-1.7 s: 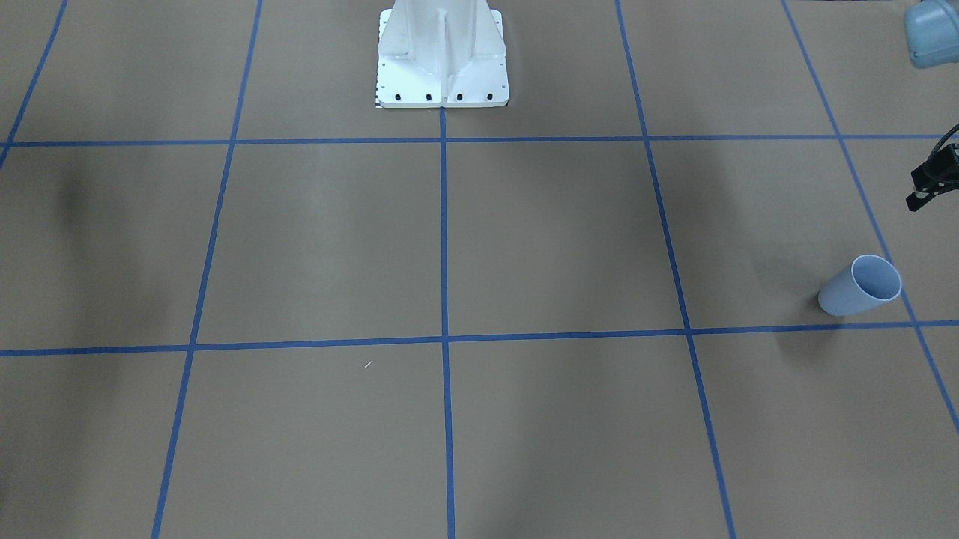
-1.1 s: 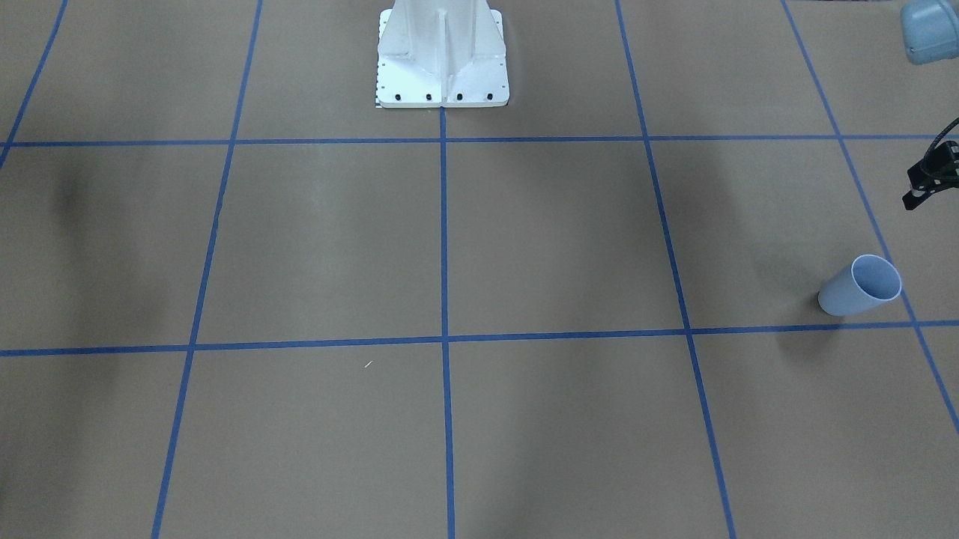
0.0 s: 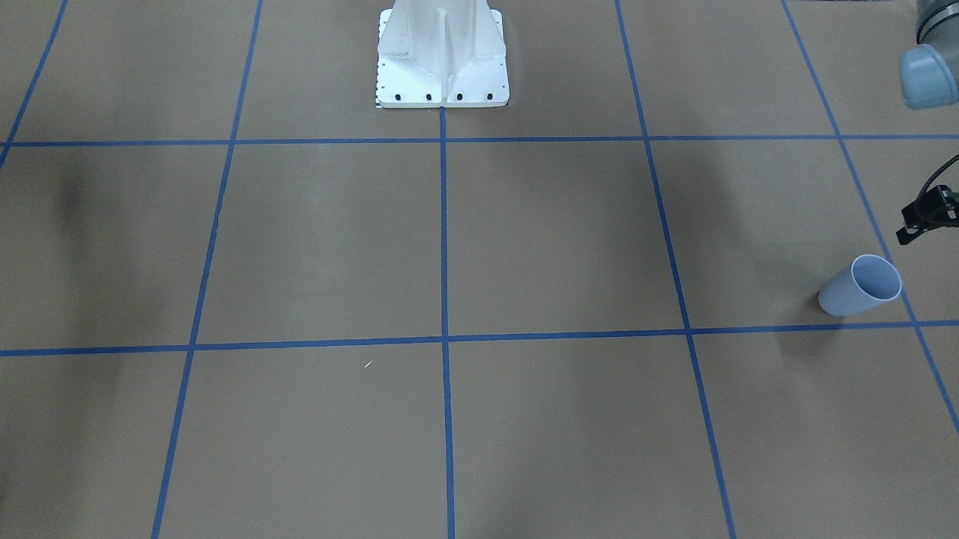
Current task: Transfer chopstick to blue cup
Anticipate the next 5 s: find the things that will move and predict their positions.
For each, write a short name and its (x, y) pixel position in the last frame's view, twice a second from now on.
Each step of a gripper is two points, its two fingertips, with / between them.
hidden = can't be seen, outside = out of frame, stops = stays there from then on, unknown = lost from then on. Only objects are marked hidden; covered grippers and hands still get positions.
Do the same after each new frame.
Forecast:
blue cup: (859, 286) (859, 286) (859, 286) (855, 286) (851, 285) (847, 285) (730, 270) (604, 254) (517, 243) (449, 235) (445, 236)
robot's left gripper: outside/(902, 240) (948, 281)/(892, 281) (940, 283)/(887, 285) (934, 278)/(883, 282) (912, 279)/(863, 282) (875, 279)/(858, 280) (826, 262)/(824, 262) (661, 247)/(658, 248) (503, 227)/(500, 228) (475, 222)/(472, 222) (471, 225)/(468, 226)
robot's right gripper: outside outside outside outside outside outside (2, 209)/outside (3, 211)/outside (3, 212)/outside outside outside

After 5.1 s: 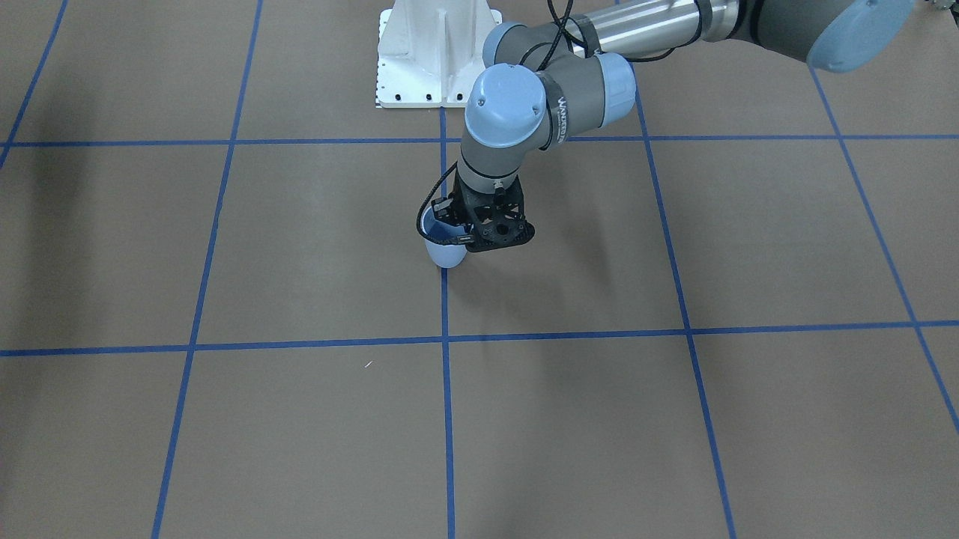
robot's left gripper: (471, 226)/(469, 226) (482, 218)/(454, 221) (514, 215)/(457, 221) (522, 215)/(464, 221) (529, 214)/(472, 220) (529, 214)/(472, 219) (532, 213)/(475, 218) (538, 209)/(482, 214) (554, 205)/(498, 209) (637, 208)/(578, 206) (711, 223)/(651, 219)

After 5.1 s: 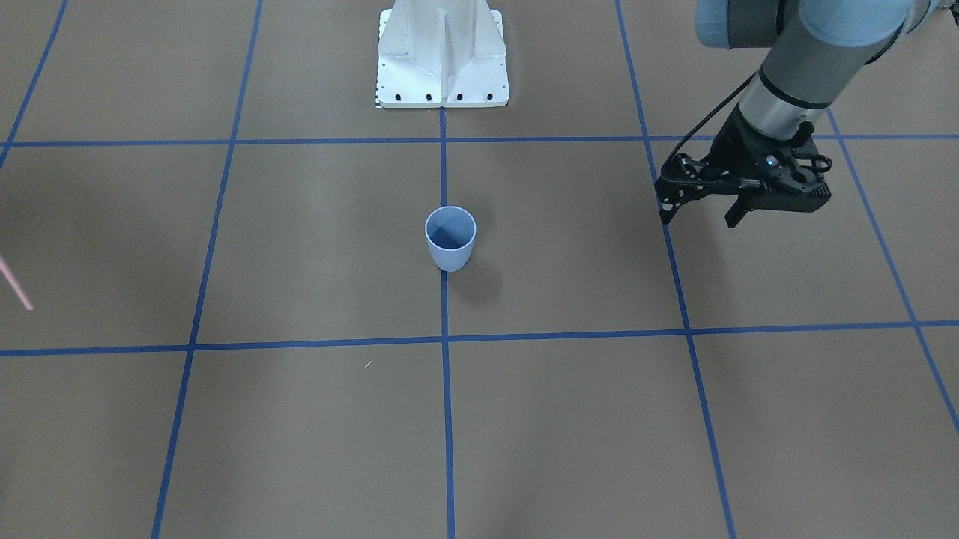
pink chopstick: (7, 273) (146, 246) (284, 219) (422, 193) (438, 192) stops
robot's left gripper: (723, 223)/(663, 219) (788, 227)/(727, 223) (803, 230)/(742, 227) (804, 230)/(743, 226) (804, 229)/(743, 226) (803, 229)/(742, 226) (805, 228)/(744, 227) (866, 233)/(801, 227) (881, 235)/(816, 228) (891, 242)/(825, 234) (888, 243)/(823, 235)
robot's right gripper: outside (231, 121)/(226, 121) (397, 129)/(391, 128) (429, 142)/(424, 141) (432, 142)/(427, 141) (443, 152)/(406, 145) (377, 176)/(321, 162) (162, 224)/(102, 219) (18, 244)/outside (0, 240)/outside (1, 240)/outside

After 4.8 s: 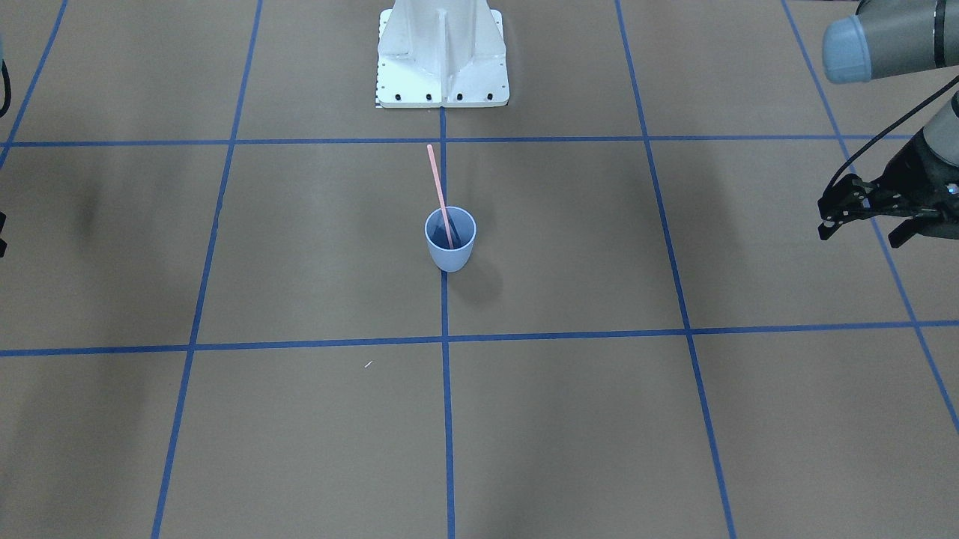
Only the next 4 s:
robot's left gripper: (889, 244)/(823, 235) (888, 244)/(822, 235) (890, 243)/(825, 236) (892, 242)/(827, 235) (884, 227)/(819, 221) (868, 223)/(804, 216) (850, 210)/(788, 198) (881, 211)/(817, 202) (946, 213)/(878, 201)

